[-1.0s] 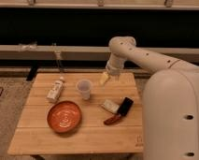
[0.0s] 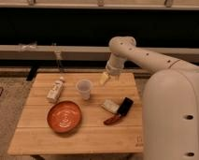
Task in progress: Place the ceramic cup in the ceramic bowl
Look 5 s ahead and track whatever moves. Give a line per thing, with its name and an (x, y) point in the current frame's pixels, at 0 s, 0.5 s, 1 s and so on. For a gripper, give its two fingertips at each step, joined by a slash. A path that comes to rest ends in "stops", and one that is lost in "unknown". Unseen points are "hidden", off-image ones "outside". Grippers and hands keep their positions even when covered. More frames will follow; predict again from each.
robot's right gripper: (100, 86)/(114, 80) (100, 86)/(114, 80) (100, 86)/(114, 80) (100, 86)/(114, 80) (94, 84)/(107, 76) (86, 82)/(99, 73) (84, 84)/(96, 75) (83, 87)/(95, 78) (88, 87)/(93, 83) (91, 84)/(92, 83) (87, 82)/(88, 82)

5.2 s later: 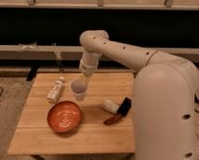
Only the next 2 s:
translucent white cup: (79, 90) (72, 98) (64, 106) stops
robot's right gripper: (83, 85)/(84, 84) (69, 93)/(70, 92) (64, 104)/(67, 96) (59, 112)/(66, 95) (56, 115)/(62, 97)

